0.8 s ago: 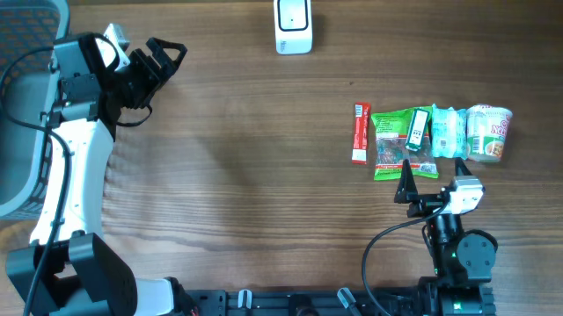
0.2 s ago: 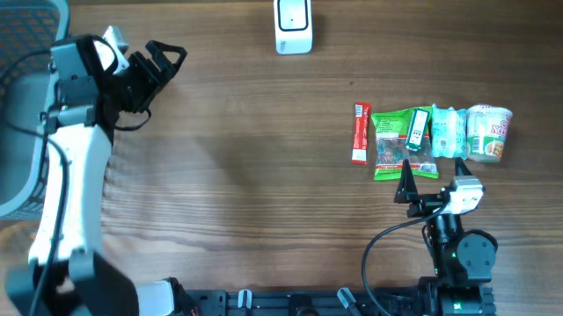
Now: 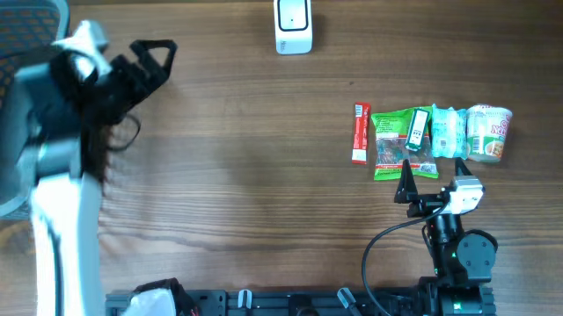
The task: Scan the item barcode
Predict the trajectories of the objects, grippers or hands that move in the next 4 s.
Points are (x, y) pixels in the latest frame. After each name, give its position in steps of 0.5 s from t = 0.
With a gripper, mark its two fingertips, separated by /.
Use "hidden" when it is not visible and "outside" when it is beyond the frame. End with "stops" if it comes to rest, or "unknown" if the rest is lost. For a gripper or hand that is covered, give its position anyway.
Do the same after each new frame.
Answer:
robot's left gripper: (145, 70)/(172, 46) (118, 153)/(158, 136) (108, 231)/(152, 223) (99, 158)/(151, 166) (138, 156)/(180, 156) (152, 168)/(194, 166) stops

